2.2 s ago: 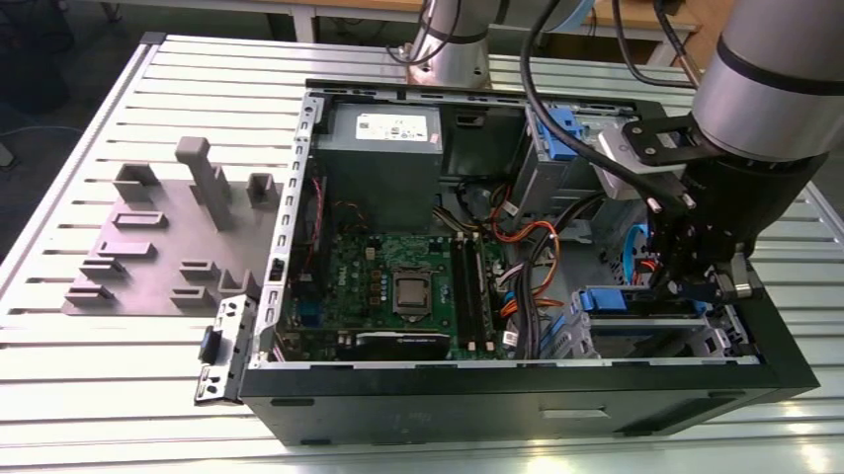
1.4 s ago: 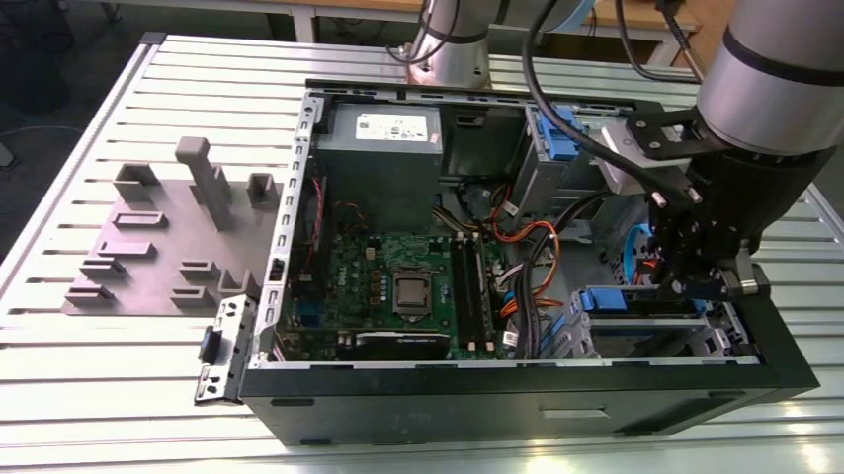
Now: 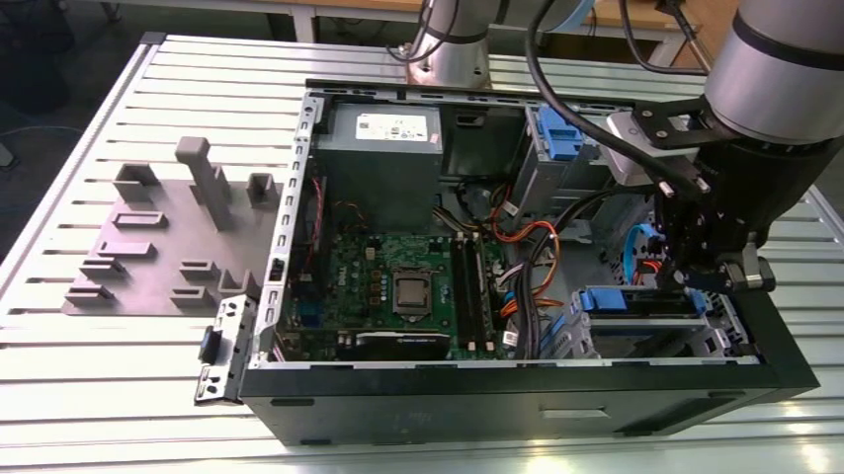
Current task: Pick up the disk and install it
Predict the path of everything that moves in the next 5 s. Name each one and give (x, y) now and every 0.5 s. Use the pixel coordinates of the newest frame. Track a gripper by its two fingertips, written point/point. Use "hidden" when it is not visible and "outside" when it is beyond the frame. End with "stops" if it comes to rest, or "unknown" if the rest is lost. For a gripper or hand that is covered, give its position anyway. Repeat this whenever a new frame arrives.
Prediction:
gripper: (672, 283)/(672, 283) (672, 283)/(672, 283) (672, 283)/(672, 283) (669, 283)/(669, 283) (668, 283)/(668, 283) (666, 281)/(667, 282) (662, 280)/(662, 281) (664, 276)/(664, 276) (669, 269)/(669, 270) (671, 261)/(671, 262) (665, 254)/(666, 255)

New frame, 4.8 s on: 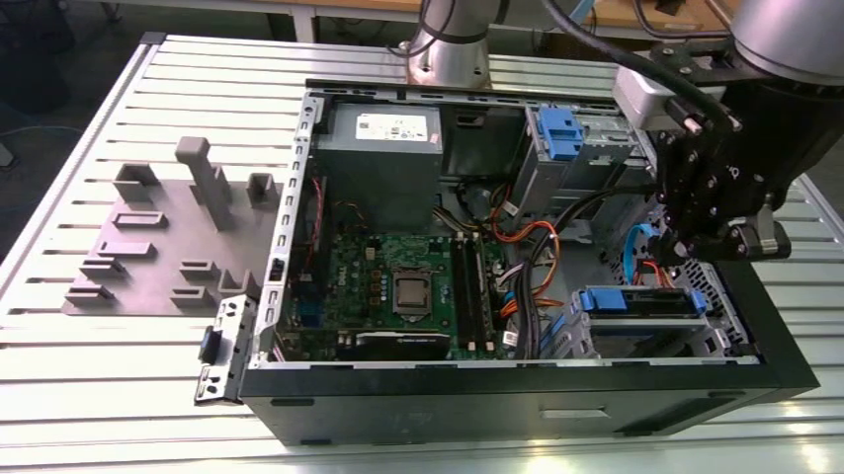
gripper: (668, 257)/(668, 257) (663, 250)/(663, 250) (659, 241)/(659, 242) (658, 236)/(659, 237) (657, 236)/(657, 237) (656, 236)/(656, 237) (656, 236)/(656, 237) (656, 236)/(656, 237) (654, 233)/(658, 239) stops

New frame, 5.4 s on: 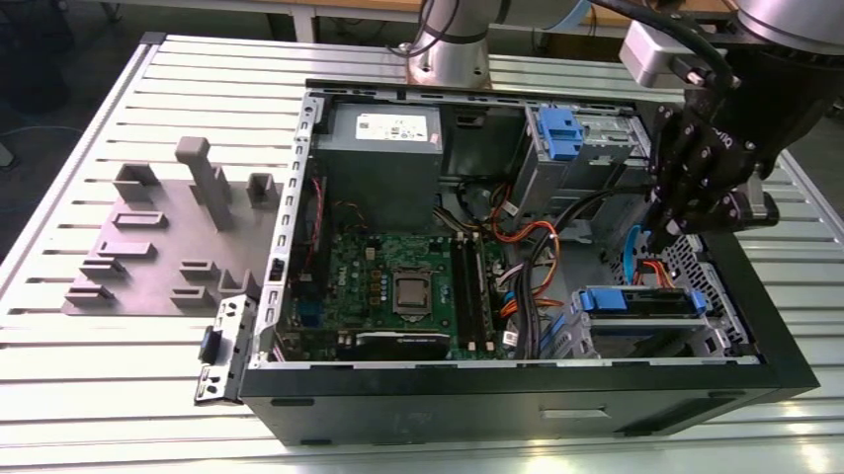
gripper: (655, 228)/(661, 242) (654, 227)/(660, 241) (655, 228)/(661, 241) (653, 231)/(659, 244) (649, 236)/(654, 248) (648, 237)/(654, 250) (650, 240)/(653, 247) (650, 241)/(653, 247) (650, 243)/(653, 248) (651, 250)/(653, 256) (649, 256)/(651, 261)

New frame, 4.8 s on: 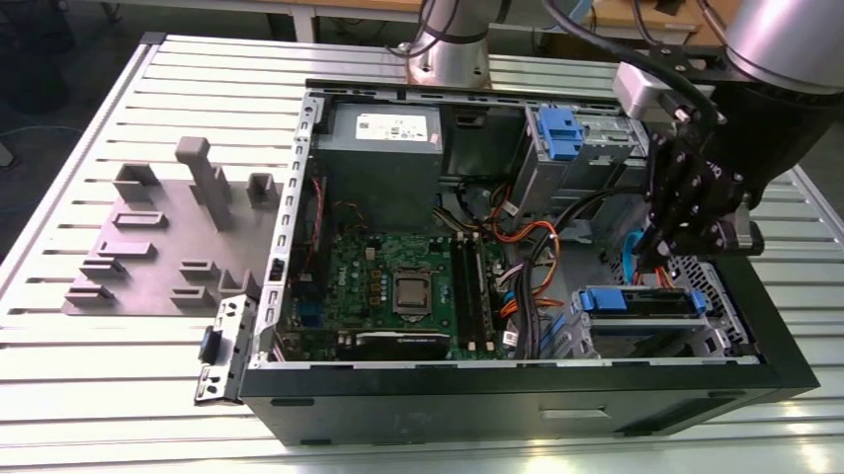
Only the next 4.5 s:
gripper: (650, 254)/(653, 260) (648, 256)/(650, 261) (649, 262)/(652, 268) (646, 264)/(649, 270) (644, 260)/(646, 266) (649, 273)/(651, 279) (650, 275)/(652, 281) (647, 277)/(649, 283) stops

